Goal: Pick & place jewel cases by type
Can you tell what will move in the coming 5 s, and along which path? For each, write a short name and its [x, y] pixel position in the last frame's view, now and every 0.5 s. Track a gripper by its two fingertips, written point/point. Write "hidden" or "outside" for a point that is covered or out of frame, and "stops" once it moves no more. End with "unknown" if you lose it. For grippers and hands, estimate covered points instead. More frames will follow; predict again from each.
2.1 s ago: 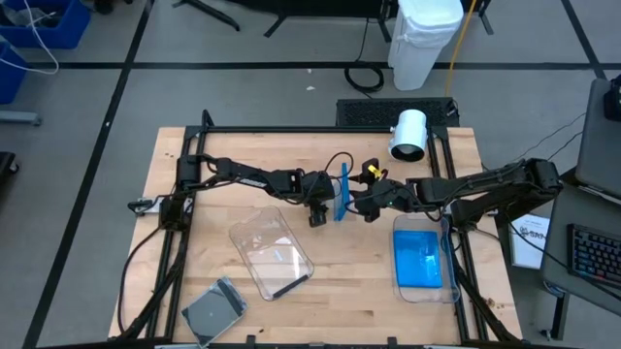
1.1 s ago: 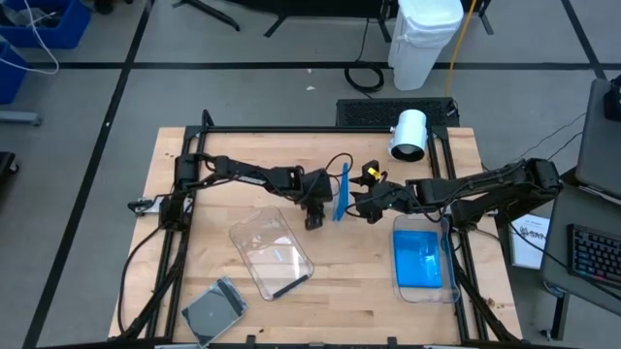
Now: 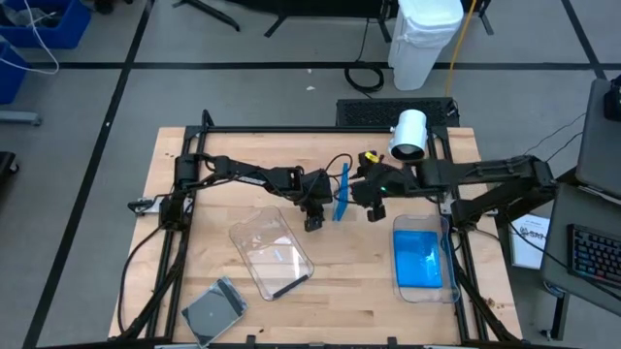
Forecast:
blue jewel case: [343, 192] [343, 192] hidden hidden [342, 191] [340, 190] [354, 179] [370, 170] [390, 186] [406, 228] [398, 237]
robot's left gripper: [318, 215]/[319, 224] [318, 214]/[319, 223] [318, 214]/[319, 223] [318, 214]/[319, 223] [317, 214]/[318, 223] [318, 214]/[318, 223] [321, 213]/[322, 222] [321, 208]/[322, 217] [329, 214]/[329, 224] [328, 208]/[325, 221] [293, 193]/[292, 205]
robot's right gripper: [351, 191]/[349, 178] [349, 195]/[343, 184] [344, 188]/[338, 180] [342, 188]/[337, 180] [344, 186]/[339, 177] [349, 193]/[345, 183] [356, 190]/[356, 190] [380, 171]/[380, 171] [404, 185]/[404, 185] [418, 228]/[418, 228] [415, 234]/[415, 233]

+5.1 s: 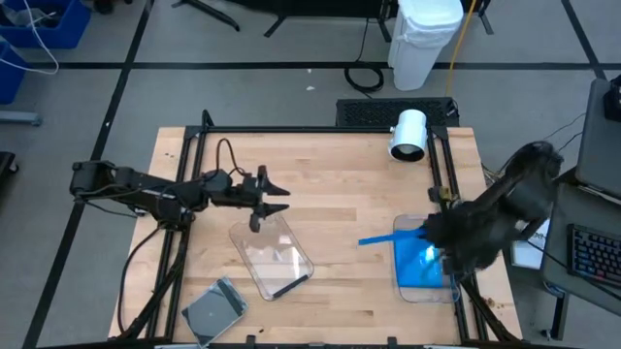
blue jewel case: [396, 237] [402, 259] [417, 244] [420, 241] [418, 245] [417, 250] [417, 253] stops
robot's left gripper: [292, 194]/[291, 206] [291, 201]/[289, 214] [290, 210]/[288, 223] stops
robot's right gripper: [414, 234]/[414, 233] [420, 259]/[420, 258] [432, 241]/[432, 241] [437, 228]/[438, 228] [430, 240]/[432, 234] [424, 257]/[428, 242] [423, 266]/[428, 250] [423, 273]/[427, 255] [385, 254]/[386, 233] [374, 220]/[375, 203] [381, 191]/[385, 174]

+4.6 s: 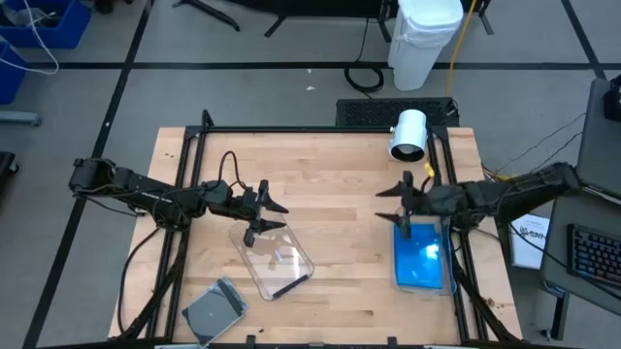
robot's left gripper: [291, 212]/[288, 225] [291, 212]/[288, 225] [291, 212]/[288, 225] [291, 212]/[288, 225] [290, 212]/[288, 225] [290, 212]/[288, 225] [291, 208]/[288, 221] [287, 231]/[282, 242] [275, 267]/[275, 267] [240, 287]/[240, 287] [261, 312]/[261, 312]
robot's right gripper: [375, 213]/[376, 196] [382, 188]/[386, 172] [386, 179]/[392, 166] [389, 179]/[396, 166] [392, 179]/[399, 165] [395, 172]/[403, 159] stops

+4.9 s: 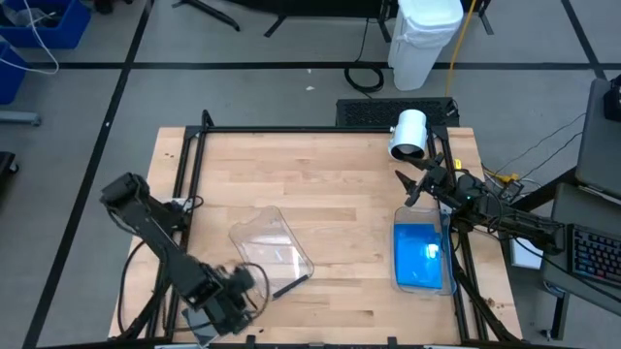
empty clear plastic tub: [271, 253] [268, 252] [266, 251] [239, 235] [230, 229] [229, 229] [229, 225] [231, 192] [232, 168] stops
robot's left gripper: [245, 302]/[245, 302] [294, 302]/[294, 302] [295, 309]/[295, 309] [261, 283]/[261, 284] [259, 276]/[260, 276] [218, 273]/[218, 273] [197, 260]/[197, 260] [206, 236]/[206, 236] [231, 235]/[232, 235] [222, 309]/[222, 310] [219, 334]/[219, 334]

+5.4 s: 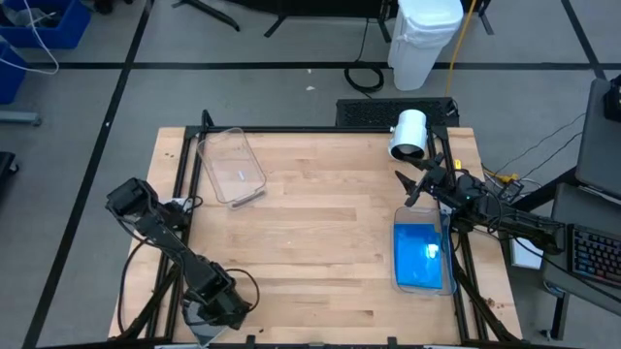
stack of grey jewel cases: [213, 311] [245, 281] [276, 250] [278, 250] [278, 250] [278, 250] [283, 249] [289, 247] stops
robot's left gripper: [212, 325]/[212, 325] [254, 300]/[254, 300] [304, 233]/[304, 233] [294, 269]/[294, 269] [250, 271]/[250, 271] [247, 269]/[248, 269] [267, 268]/[267, 268] [306, 259]/[307, 259] [320, 277]/[322, 284] [334, 249]/[334, 250] [337, 260]/[337, 261]

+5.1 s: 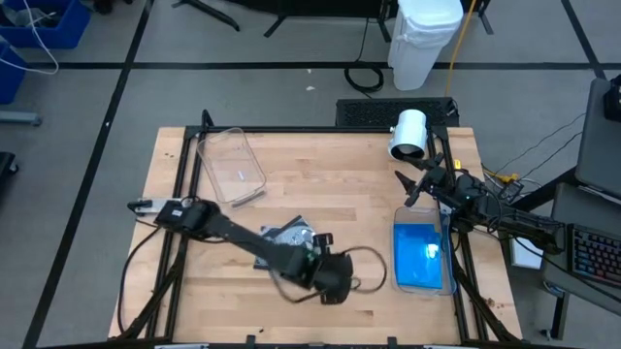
robot's left gripper: [342, 263]/[342, 263] [290, 241]/[290, 241] [259, 229]/[259, 229] [249, 223]/[249, 224] stops
robot's right gripper: [395, 171]/[403, 159] [395, 171]/[403, 159] [395, 171]/[403, 159] [396, 170]/[400, 163] [397, 168]/[401, 161] [402, 165]/[404, 157] [391, 186]/[391, 176] [390, 211]/[385, 198] [366, 266]/[361, 246] [327, 273]/[321, 260] [323, 262]/[317, 251]

